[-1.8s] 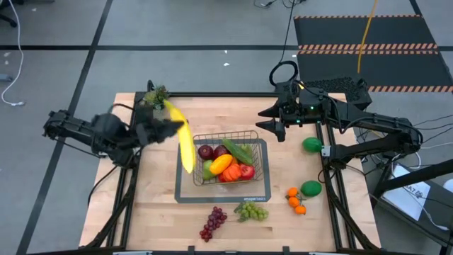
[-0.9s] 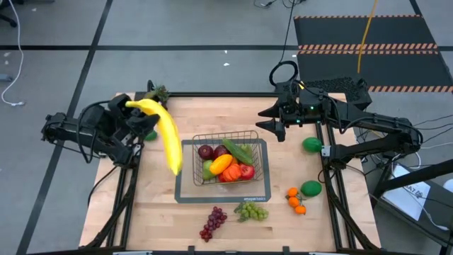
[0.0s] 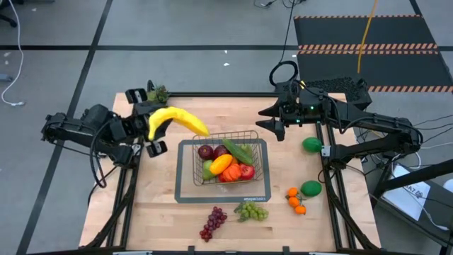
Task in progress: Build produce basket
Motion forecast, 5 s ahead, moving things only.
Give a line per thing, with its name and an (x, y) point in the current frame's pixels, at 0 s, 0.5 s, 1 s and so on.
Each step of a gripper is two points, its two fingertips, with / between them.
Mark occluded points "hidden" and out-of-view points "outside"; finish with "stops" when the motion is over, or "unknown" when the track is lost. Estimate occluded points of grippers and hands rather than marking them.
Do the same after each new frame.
yellow banana: (176, 119) (178, 123) (178, 125) (174, 122) (178, 119) (209, 134) (227, 144) (227, 144) (218, 149) (211, 158) (209, 161)
robot's left gripper: (167, 108)/(172, 120) (171, 107)/(174, 119) (174, 106)/(172, 116) (176, 105)/(171, 110) (178, 101)/(173, 104) (202, 109)/(203, 114) (232, 128)/(235, 136) (237, 126)/(239, 134) (228, 134)/(228, 141) (224, 135)/(224, 147) (216, 132)/(220, 145)
robot's right gripper: (256, 123)/(258, 114) (256, 123)/(258, 114) (256, 123)/(258, 114) (256, 123)/(258, 113) (256, 123)/(258, 113) (260, 129)/(263, 119) (260, 129)/(263, 120) (261, 130)/(264, 121) (269, 126)/(271, 119) (268, 121)/(272, 118) (275, 146)/(281, 145)

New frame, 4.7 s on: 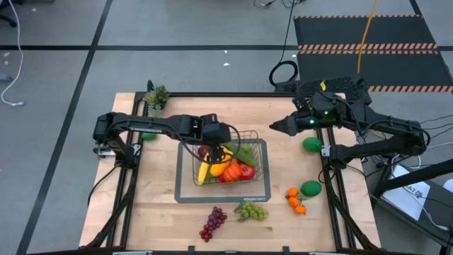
cluster of three oranges: (295, 201) (295, 201) (295, 201) (295, 201) (295, 201) (294, 201) (293, 204) (297, 209) (294, 199) (287, 163) (296, 122)
green avocado: (311, 188) hidden hidden hidden hidden (315, 182) (315, 182) (314, 181) (313, 178) hidden (315, 199)
robot's left gripper: (221, 133)/(223, 148) (209, 131)/(213, 142) (203, 135)/(205, 141) (203, 138)/(205, 143) (203, 146)/(206, 150) (203, 148)/(206, 153) (211, 155)/(214, 159) (215, 163)/(218, 167) (210, 159)/(212, 164) (210, 157)/(212, 162) (218, 153)/(220, 158)
robot's right gripper: (269, 127)/(273, 124) (282, 166)/(288, 163) (306, 205)/(308, 194) (312, 216)/(310, 207) (306, 204)/(304, 195) (302, 203)/(300, 197) (301, 202)/(300, 201) (307, 209)/(306, 208) (304, 209)/(304, 209) (284, 175)/(284, 175) (285, 129)/(285, 128)

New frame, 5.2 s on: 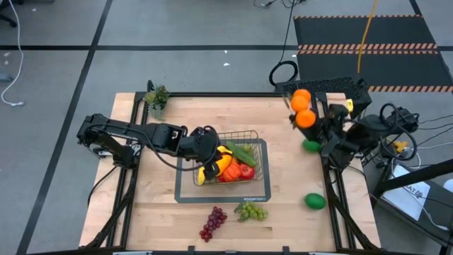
cluster of three oranges: (302, 108) (302, 91) (300, 86) (297, 90) (304, 84) (296, 85) (282, 89) (265, 101) (241, 148) (247, 163) (253, 177)
green avocado: (315, 201) (312, 210) stops
robot's left gripper: (220, 153)/(222, 158) (220, 150)/(222, 155) (220, 150)/(222, 155) (220, 141)/(223, 146) (220, 132)/(222, 137) (219, 134)/(221, 139) (196, 144)/(198, 149) (186, 141)/(188, 146) (182, 135)/(185, 139) stops
robot's right gripper: (290, 117)/(290, 117) (290, 99)/(290, 99) (291, 91)/(291, 91) (291, 91)/(291, 90) (296, 87)/(297, 87) (292, 89)/(292, 89) (271, 97)/(271, 97) (259, 113)/(259, 113) (247, 156)/(247, 156) (258, 165)/(259, 165) (257, 168)/(259, 165)

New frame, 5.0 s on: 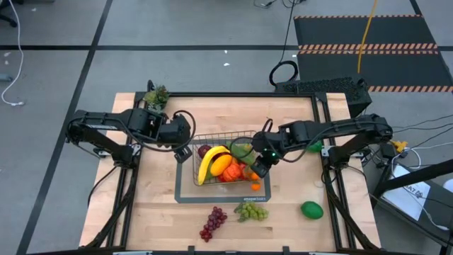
robot's left gripper: (183, 137)/(186, 142) (183, 134)/(186, 138) (183, 134)/(186, 138) (183, 140)/(186, 144) (183, 140)/(186, 144) (173, 132)/(177, 136) (166, 137)/(171, 139) (152, 138)/(160, 143) (145, 129)/(155, 139) (145, 131)/(155, 141) (146, 136)/(151, 142)
robot's right gripper: (257, 168)/(259, 165) (249, 181)/(249, 177) (244, 180)/(244, 174) (243, 180)/(243, 179) (238, 161)/(238, 161) (241, 163)/(241, 158) (257, 137)/(259, 129) (267, 121)/(269, 113) (264, 123)/(265, 115) (262, 120)/(264, 113) (257, 126)/(258, 120)

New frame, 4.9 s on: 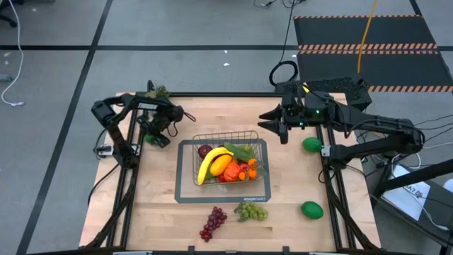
green lime: (151, 137) (162, 137) (170, 139) (174, 142) (175, 142) (174, 140) (174, 135) (168, 120) (146, 99) stops
robot's left gripper: (144, 137)/(151, 144) (150, 132)/(156, 139) (162, 125)/(167, 128) (162, 136)/(173, 145) (168, 138)/(180, 147) (171, 143)/(178, 148) (172, 134)/(179, 138) (175, 120)/(177, 121) (153, 95)/(142, 101) (152, 90)/(149, 106) (150, 89)/(151, 106)
robot's right gripper: (258, 124)/(259, 118) (250, 135)/(252, 129) (235, 144)/(237, 138) (236, 148)/(238, 142) (236, 148)/(237, 142) (236, 142)/(237, 136) (236, 141)/(237, 136) (236, 141)/(237, 136) (236, 144)/(238, 140) stops

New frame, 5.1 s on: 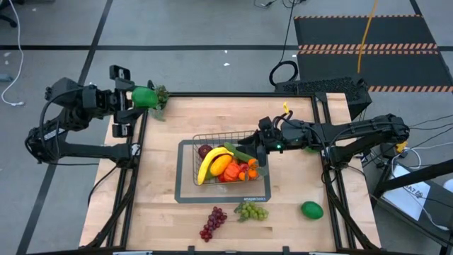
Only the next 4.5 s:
green lime: (144, 98) (144, 98) (144, 97) (169, 110) (195, 122) (205, 136) (210, 142) stops
robot's left gripper: (150, 89)/(151, 106) (152, 90)/(149, 106) (155, 94)/(145, 102) (155, 96)/(145, 101) (196, 116)/(191, 122) (208, 137)/(210, 145) (206, 141)/(211, 148) (202, 139)/(209, 151) (207, 137)/(212, 150) (205, 132)/(212, 146)
robot's right gripper: (236, 148)/(238, 142) (236, 148)/(238, 142) (236, 148)/(238, 142) (236, 147)/(238, 142) (247, 138)/(249, 133) (269, 123)/(271, 118) (282, 127)/(283, 121) (284, 130)/(286, 124) (278, 129)/(281, 125) (275, 130)/(279, 128)

